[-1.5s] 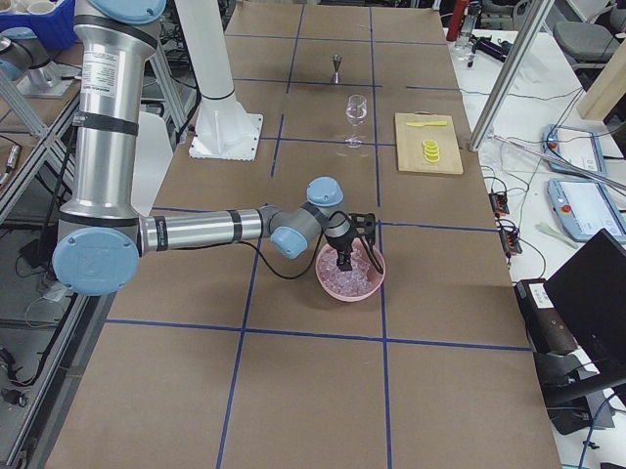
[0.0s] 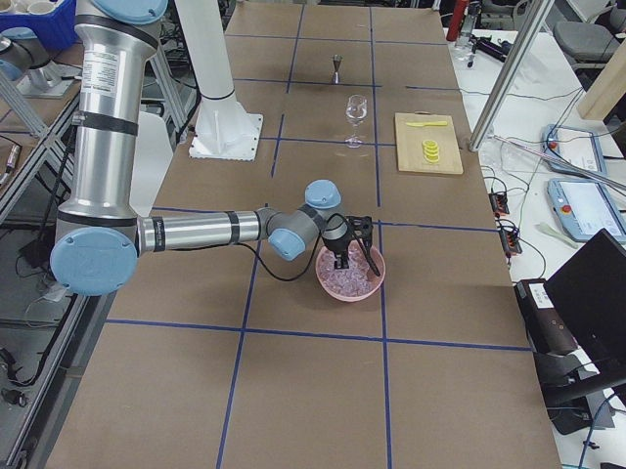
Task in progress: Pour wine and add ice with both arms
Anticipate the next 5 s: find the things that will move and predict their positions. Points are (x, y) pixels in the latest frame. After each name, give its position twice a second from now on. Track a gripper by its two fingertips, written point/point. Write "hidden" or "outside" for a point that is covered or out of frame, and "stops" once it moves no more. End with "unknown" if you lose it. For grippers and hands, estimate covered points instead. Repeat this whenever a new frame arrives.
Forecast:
clear ice cube: (341, 269) (344, 247) (348, 217) (352, 173) (357, 129) (355, 108) (352, 94) (360, 93) (360, 97) (359, 101) (359, 106)
robot's right gripper: (346, 262)/(346, 268) (349, 247)/(349, 253) (355, 207)/(356, 213) (369, 158)/(369, 164) (362, 122)/(362, 126) (348, 105)/(349, 109) (352, 91)/(352, 95) (360, 91)/(360, 94) (362, 95)/(362, 98) (360, 98)/(361, 101) (358, 89)/(359, 103)

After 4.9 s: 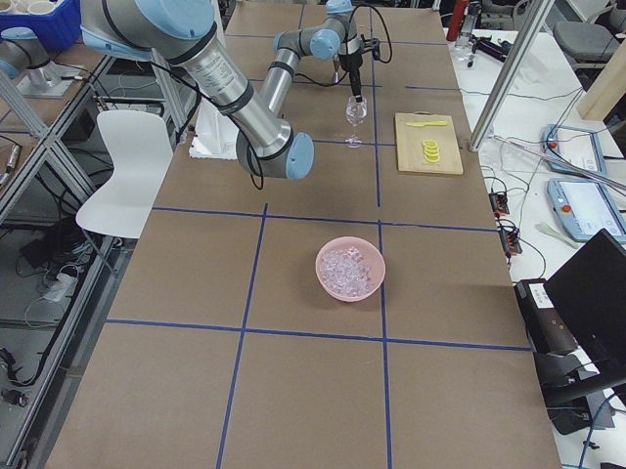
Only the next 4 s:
clear ice cube: (359, 104) (357, 113) (356, 119) stops
robot's right gripper: (358, 92)/(359, 103) (358, 88)/(359, 102) (373, 115)/(377, 131) (379, 176)/(390, 194) (348, 249)/(356, 276) (319, 286)/(322, 317) (312, 292)/(315, 323) stops

